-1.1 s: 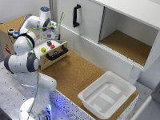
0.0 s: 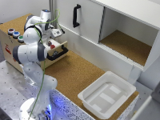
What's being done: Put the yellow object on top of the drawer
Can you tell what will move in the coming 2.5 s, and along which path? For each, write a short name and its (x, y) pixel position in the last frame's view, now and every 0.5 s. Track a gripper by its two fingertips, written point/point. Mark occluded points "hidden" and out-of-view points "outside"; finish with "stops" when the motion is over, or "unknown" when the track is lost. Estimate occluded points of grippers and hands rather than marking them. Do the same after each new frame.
gripper: (48, 41)/(41, 44) (47, 43)/(41, 46) (48, 45)/(42, 48) (47, 45)/(41, 48) (46, 46)/(43, 48) (45, 40)/(43, 41)

